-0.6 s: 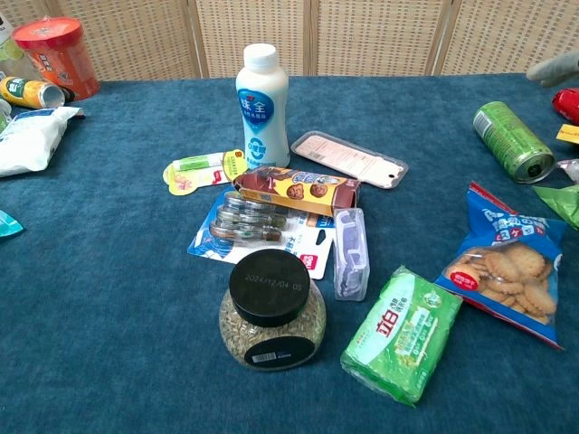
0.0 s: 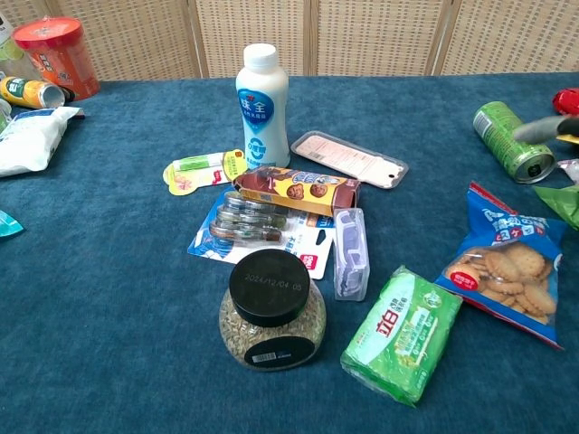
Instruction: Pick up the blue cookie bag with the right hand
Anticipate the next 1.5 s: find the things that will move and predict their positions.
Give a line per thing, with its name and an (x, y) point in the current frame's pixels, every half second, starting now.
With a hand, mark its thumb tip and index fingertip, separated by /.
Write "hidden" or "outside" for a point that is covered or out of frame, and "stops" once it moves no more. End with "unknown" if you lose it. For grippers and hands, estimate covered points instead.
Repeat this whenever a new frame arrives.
blue cookie bag: (507, 265) (507, 265) (485, 262) (482, 198)
right robot hand: (577, 231)/(514, 135) (559, 297)/(473, 189) (503, 288)/(444, 218) (494, 219)/(465, 164)

